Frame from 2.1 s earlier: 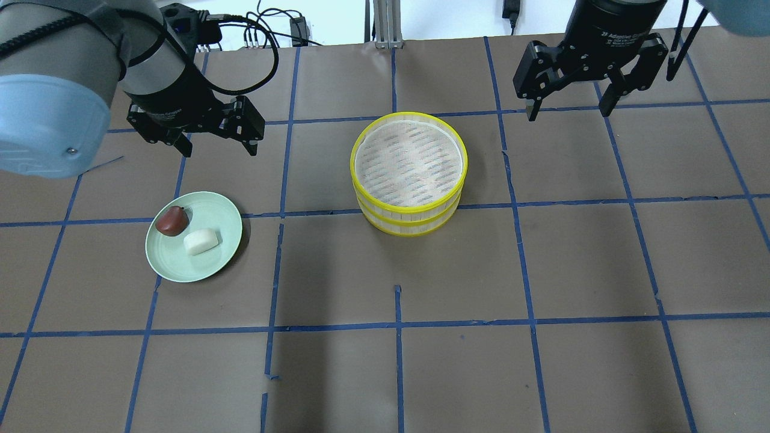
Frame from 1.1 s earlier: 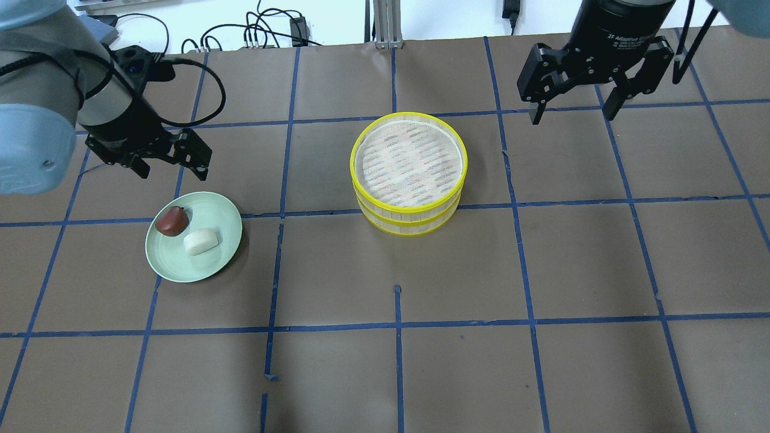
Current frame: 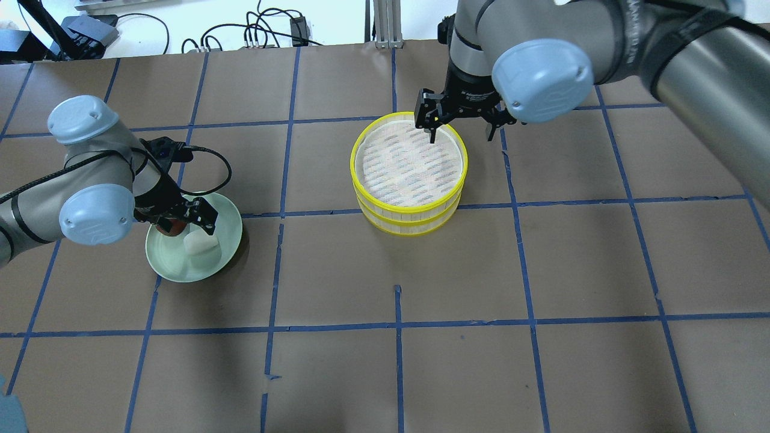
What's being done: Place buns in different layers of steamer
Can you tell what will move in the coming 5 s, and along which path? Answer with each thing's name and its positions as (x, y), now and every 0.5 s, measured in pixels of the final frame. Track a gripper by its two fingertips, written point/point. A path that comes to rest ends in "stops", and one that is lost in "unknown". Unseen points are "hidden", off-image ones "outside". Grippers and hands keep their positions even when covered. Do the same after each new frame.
white bun: (201, 242) (201, 242) (198, 218) (212, 190) (246, 176) (280, 162) (319, 155) (368, 159) (416, 162) (425, 163) hidden
yellow-rimmed steamer layer with white liner: (409, 167) (409, 167) (409, 167) (418, 164) (435, 158) (453, 153) (480, 151) (522, 154) (563, 157) (556, 149) (486, 149)
robot's left gripper: (172, 229)/(212, 231) (183, 237)/(212, 238) (192, 220)/(195, 220) (208, 177)/(211, 177) (266, 155)/(269, 155) (288, 155)/(291, 155) (321, 147)/(323, 146) (383, 135)/(385, 134) (396, 147)/(408, 142) (356, 146)/(396, 131) (240, 160)/(284, 154)
robot's right gripper: (436, 138)/(488, 137) (439, 145)/(486, 138) (446, 156)/(490, 150) (450, 169)/(483, 167) (464, 169)/(472, 169) (482, 158)/(487, 157) (567, 134)/(572, 133) (615, 139)/(620, 138) (619, 142)/(623, 141) (601, 135)/(605, 135) (516, 140)/(521, 140)

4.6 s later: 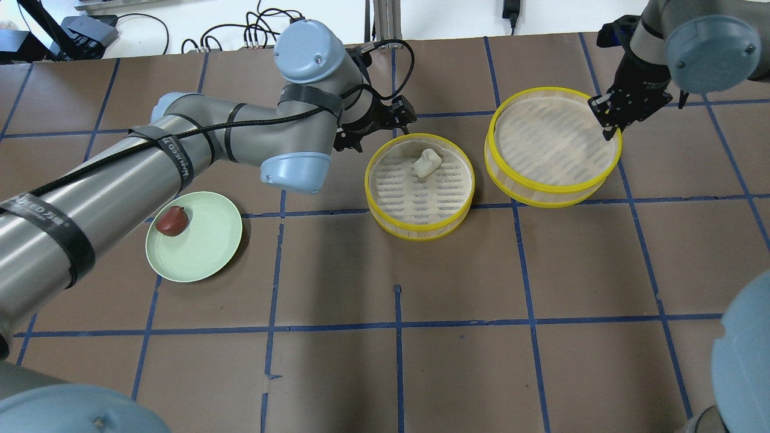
reddish-brown bun: (172, 221) (172, 221) (172, 221) (172, 221) (172, 221) (172, 220) (169, 191) (247, 155) (332, 140) (410, 133) (403, 146)
yellow-rimmed steamer layer with white liner: (553, 147) (466, 149) (428, 158) (425, 161) (423, 162) (421, 164) (420, 166) stops
robot's left gripper: (334, 146)/(376, 131) (215, 167)/(258, 164) (155, 201)/(198, 206) (143, 208)/(187, 215) (151, 217)/(191, 224) (162, 219)/(180, 222) (164, 193)/(169, 194) (232, 153)/(236, 153) (341, 129)/(345, 127) (406, 131)/(409, 128) (399, 142)/(431, 114)
robot's right gripper: (585, 134)/(589, 133) (500, 144)/(505, 144) (483, 162)/(487, 162) (480, 165)/(484, 165) (477, 166)/(481, 167) (475, 168)/(479, 169) (475, 170)/(479, 171) (475, 175)/(479, 175) (472, 168)/(489, 169) (495, 132)/(545, 132) (528, 115)/(587, 113)

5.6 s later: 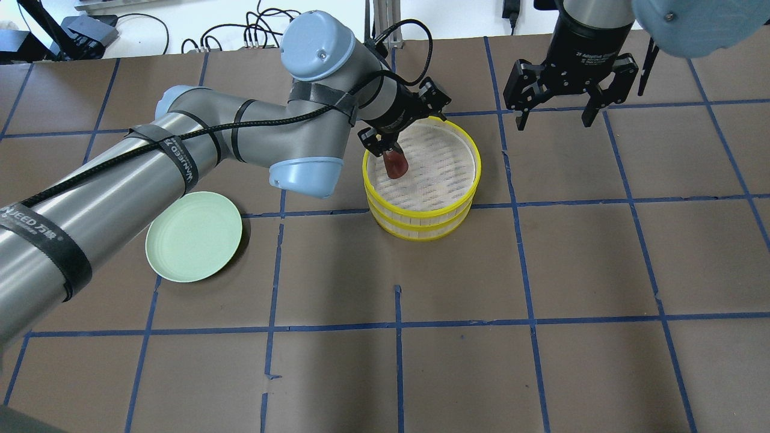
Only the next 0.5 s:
robot's left gripper: (401, 146)/(441, 117) (336, 123)/(381, 113)

